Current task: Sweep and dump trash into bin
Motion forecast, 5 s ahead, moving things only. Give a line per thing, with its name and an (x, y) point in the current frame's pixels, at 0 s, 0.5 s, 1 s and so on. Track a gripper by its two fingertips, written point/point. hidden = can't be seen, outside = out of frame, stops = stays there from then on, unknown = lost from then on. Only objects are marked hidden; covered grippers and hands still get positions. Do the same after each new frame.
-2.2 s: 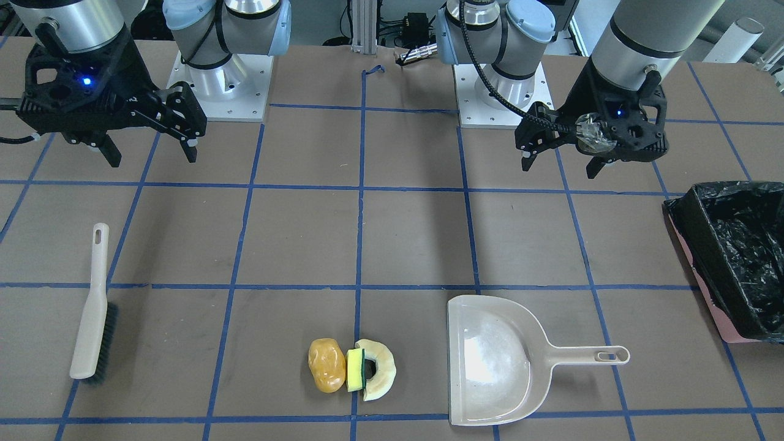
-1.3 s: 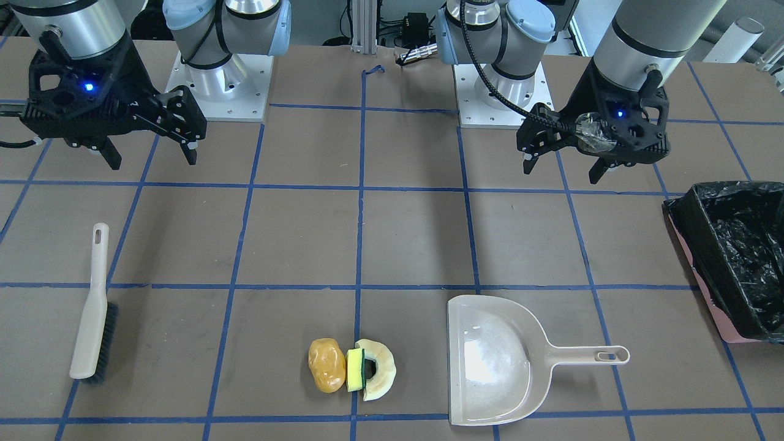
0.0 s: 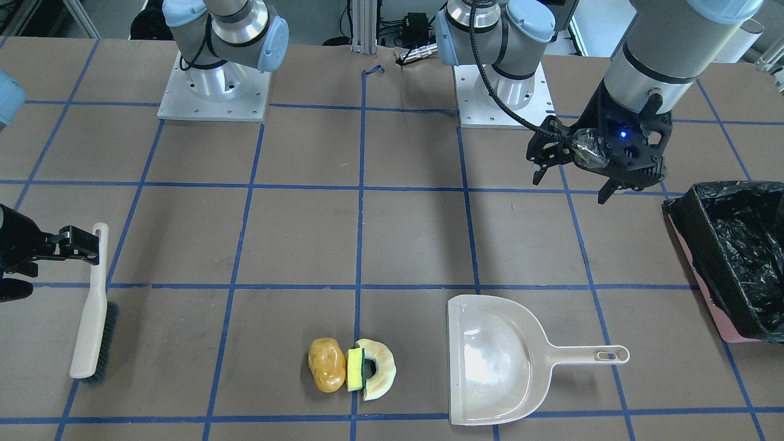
white hand brush: (93, 315) (93, 315) (98, 313) (109, 314) (142, 324) (180, 332) (228, 333) (277, 333) (313, 333) (336, 332) (351, 332)
orange-brown potato: (327, 365) (327, 365) (327, 365) (327, 365) (327, 365) (327, 365) (328, 365) (329, 365) (341, 365) (364, 365) (380, 366)
yellow-green sponge: (356, 370) (356, 370) (356, 370) (356, 370) (356, 370) (356, 370) (356, 370) (356, 370) (368, 370) (390, 371) (407, 374)
pale curved fruit slice: (379, 369) (379, 369) (379, 369) (379, 369) (379, 369) (379, 369) (379, 369) (379, 369) (389, 370) (411, 371) (427, 374)
robot's left gripper: (595, 201)/(535, 184) (591, 281)/(538, 252) (607, 340)/(569, 293) (626, 373)/(605, 320) (620, 395)/(601, 342) (614, 395)/(596, 343) (597, 389)/(584, 342) (591, 379)/(582, 343) (588, 369)/(583, 351) stops
robot's right gripper: (101, 261)/(43, 272) (122, 255)/(73, 265) (123, 250)/(83, 259) (112, 253)/(98, 257) (138, 260)/(123, 262) (200, 261)/(185, 262) (259, 264)/(245, 264) (299, 270)/(285, 270) (324, 268)/(311, 267) (349, 267)/(335, 267) (364, 268)/(351, 268)

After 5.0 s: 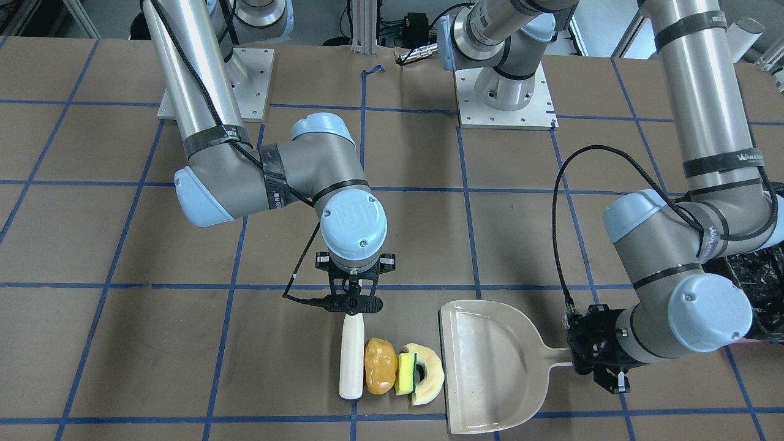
white hand brush: (352, 332) (378, 336) (404, 340) (434, 341) (441, 343) (413, 345) (384, 348) (278, 352) (172, 352) (107, 337) (75, 332)
white dustpan: (502, 365) (497, 363) (492, 361) (491, 360) (490, 360) (488, 360) (485, 360) (522, 350) (575, 331) (666, 282) (743, 231)
orange-brown potato: (380, 366) (406, 367) (432, 367) (459, 358) (476, 347) (475, 337) (474, 328) (512, 316) (566, 296) (655, 251) (730, 206)
yellow-green sponge: (407, 374) (432, 375) (457, 377) (478, 375) (488, 372) (483, 369) (477, 365) (517, 355) (572, 337) (663, 290) (733, 241)
pale curved fruit slice: (428, 374) (452, 378) (476, 382) (492, 383) (500, 383) (498, 383) (495, 382) (534, 374) (589, 357) (678, 311) (746, 264)
robot's left gripper: (583, 366)/(578, 348) (571, 365)/(568, 347) (571, 364)/(568, 346) (571, 365)/(567, 347) (570, 364)/(566, 346) (570, 362)/(567, 344) (566, 363)/(562, 345) (580, 360)/(575, 342) (656, 332)/(650, 314) (746, 295)/(739, 277) outside
robot's right gripper: (364, 268)/(351, 268) (388, 271)/(375, 271) (411, 275)/(398, 275) (436, 274)/(423, 275) (457, 276)/(444, 277) (444, 270)/(430, 270) (401, 275)/(387, 274) (310, 285)/(295, 284) (199, 278)/(184, 277) (122, 263)/(107, 264) (100, 270)/(86, 270)

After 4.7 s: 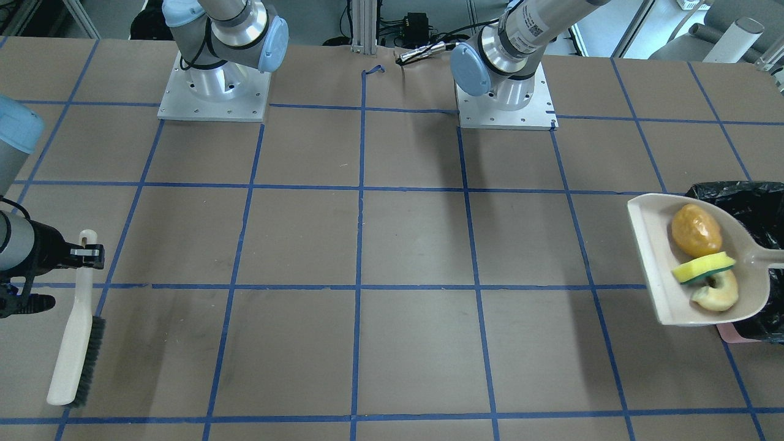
white hand brush: (77, 330) (73, 334) (77, 332) (83, 330) (87, 328) stops
white dustpan: (708, 260) (772, 208) (781, 206) (783, 211) (783, 215) (783, 218) (783, 222) (783, 223) (783, 221) (783, 217) (783, 213)
orange-brown potato: (696, 230) (759, 185) hidden hidden hidden hidden hidden hidden (731, 250) (729, 247) (728, 244)
yellow-green sponge: (704, 268) (757, 218) hidden hidden hidden hidden hidden hidden (774, 233) (761, 238) (749, 244)
pale curved fruit slice: (718, 290) (769, 242) hidden hidden hidden hidden hidden hidden (769, 246) (748, 242) (728, 239)
robot's right gripper: (105, 264)/(90, 265) (100, 270)/(86, 270) (106, 268)/(92, 269) (108, 268)/(94, 268) (112, 266)/(98, 267) (114, 267)/(98, 267) (118, 268)/(93, 269) (112, 270)/(83, 270) (89, 258)/(34, 258) (86, 220)/(19, 218) (165, 209)/(96, 204)

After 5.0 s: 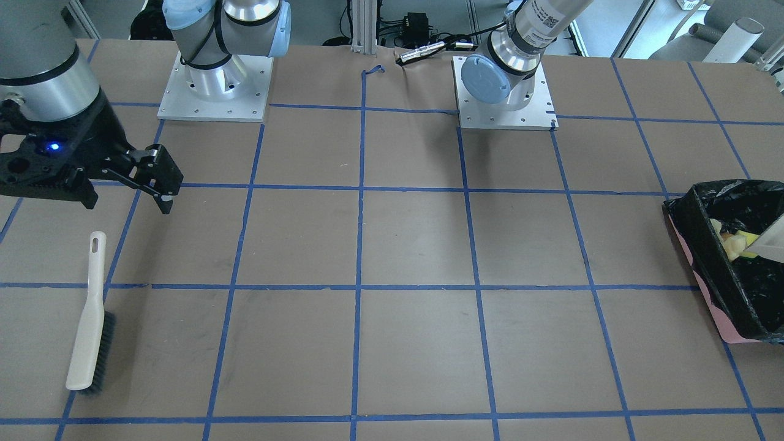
white dustpan: (783, 213) (783, 198) (783, 190) (777, 212) (733, 253) (662, 301) (582, 350) (534, 363) (512, 356) stops
pale curved fruit slice: (728, 239) (730, 238) (739, 271) (741, 279) hidden hidden hidden hidden hidden hidden hidden
robot's left gripper: outside outside outside outside outside (753, 321)/(744, 301) (666, 363)/(658, 343) (626, 376)/(622, 356) (596, 374)/(595, 355) (593, 374)/(591, 355) (588, 371)/(586, 353)
robot's right gripper: (166, 208)/(97, 204) (188, 188)/(117, 184) (192, 176)/(120, 174) (201, 164)/(131, 166) (205, 158)/(135, 160) (207, 149)/(139, 152) stops

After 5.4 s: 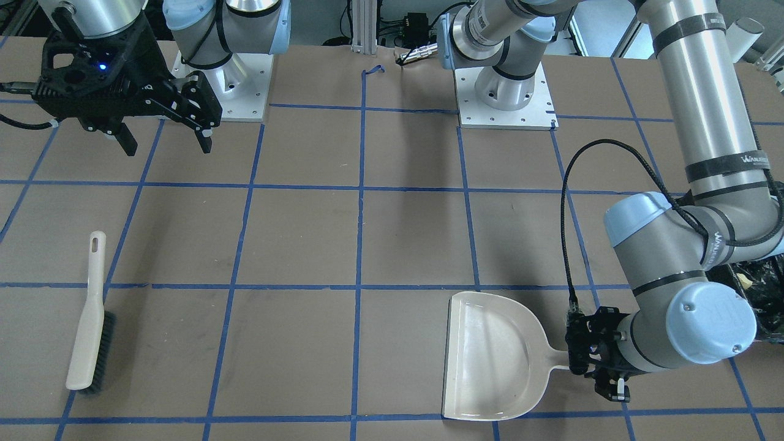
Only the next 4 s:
robot's left gripper: (587, 374)/(585, 348) (580, 373)/(572, 335) (546, 341)/(523, 300) (548, 267)/(510, 230) (555, 181)/(510, 155) (561, 155)/(513, 138) (572, 161)/(520, 149) (580, 156)/(521, 148) (586, 154)/(523, 146)

